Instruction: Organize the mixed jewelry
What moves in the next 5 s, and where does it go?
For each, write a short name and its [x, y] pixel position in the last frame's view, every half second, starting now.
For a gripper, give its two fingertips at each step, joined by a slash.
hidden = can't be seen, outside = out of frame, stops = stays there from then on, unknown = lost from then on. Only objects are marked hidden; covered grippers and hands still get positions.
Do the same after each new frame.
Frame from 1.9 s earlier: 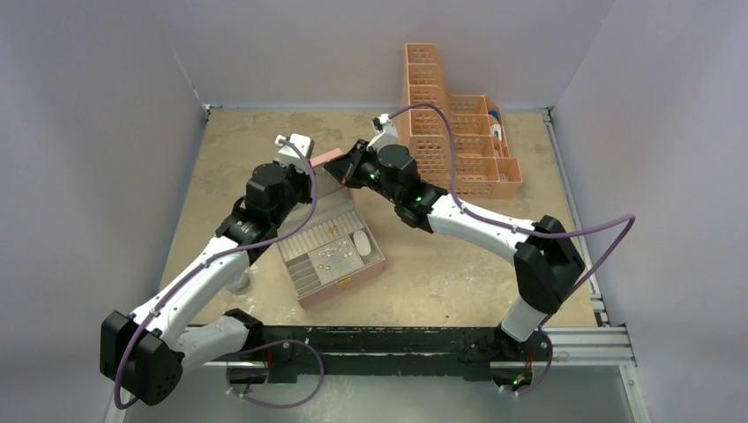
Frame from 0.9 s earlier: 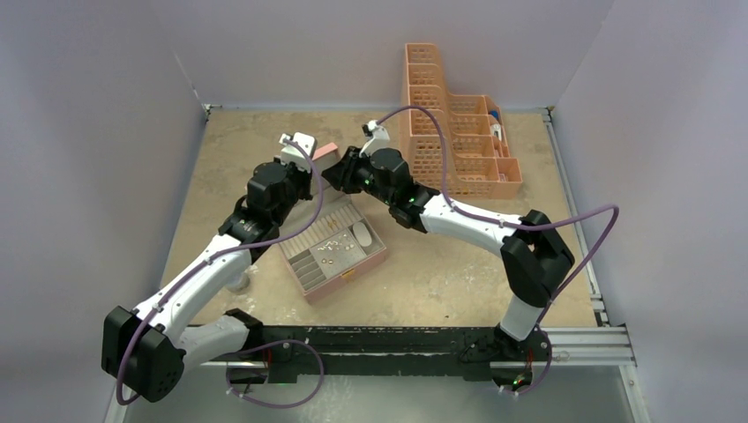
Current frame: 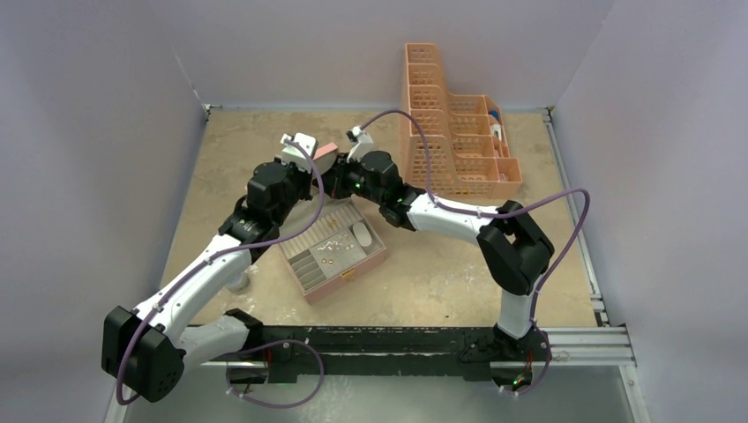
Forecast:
robot's right gripper: [314, 181]/[314, 181] [312, 172]/[312, 172] [310, 170]/[310, 170] [309, 175]/[309, 175] [311, 171]/[311, 171] [311, 169]/[311, 169] [307, 161]/[307, 161] [306, 159]/[306, 159] [304, 159]/[304, 159] [303, 160]/[303, 160] [311, 151]/[316, 151]

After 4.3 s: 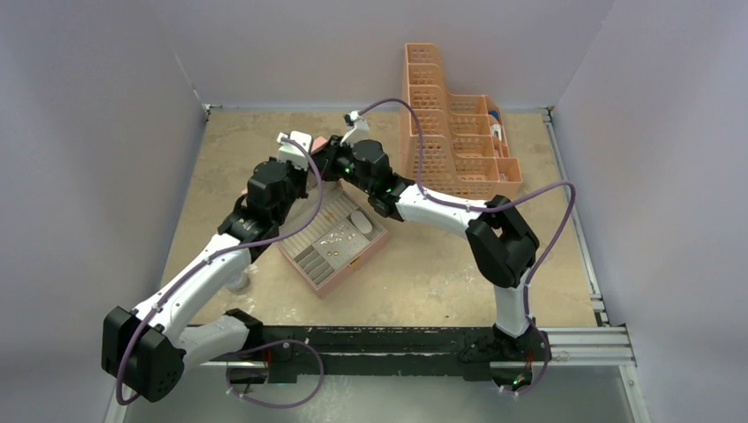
robot's left gripper: [299, 165]/[302, 166] [300, 161]/[309, 163] [303, 166]/[321, 170] [301, 181]/[320, 183] [304, 180]/[316, 179] [304, 178]/[312, 177] [307, 181]/[313, 180] [312, 186]/[316, 185] [314, 185]/[321, 184] [294, 137]/[319, 138] [246, 149]/[270, 141]
robot's right gripper: [304, 159]/[304, 159] [306, 158]/[307, 158] [325, 146]/[334, 147] [328, 180]/[337, 183] [316, 174]/[324, 178] [318, 185]/[318, 185] [325, 191]/[325, 191] [324, 186]/[325, 186] [325, 173]/[329, 175] [331, 161]/[342, 164] [316, 131]/[334, 134]

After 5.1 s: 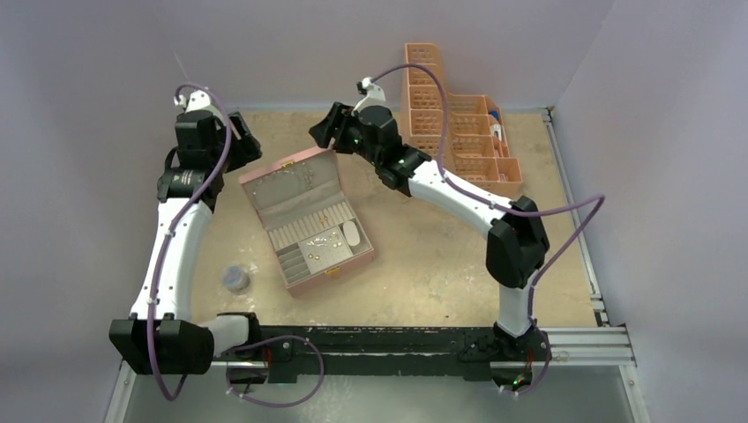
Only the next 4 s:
pink jewelry box: [307, 221] [311, 227] [318, 239] stops
robot's left gripper: [234, 153]/[258, 144] [240, 178]/[263, 168] [244, 207]/[265, 194] [258, 253]/[276, 235] [268, 269]/[276, 257] [271, 263]/[275, 258] [275, 265]/[279, 260] [253, 236]/[268, 223] [187, 247]/[220, 231]
robot's right gripper: [312, 130]/[330, 132] [323, 154]/[338, 153] [343, 191]/[356, 189] [361, 230]/[374, 228] [362, 239]/[372, 237] [361, 240]/[370, 239] [361, 242]/[369, 241] [375, 224]/[389, 222] [449, 185]/[482, 191]

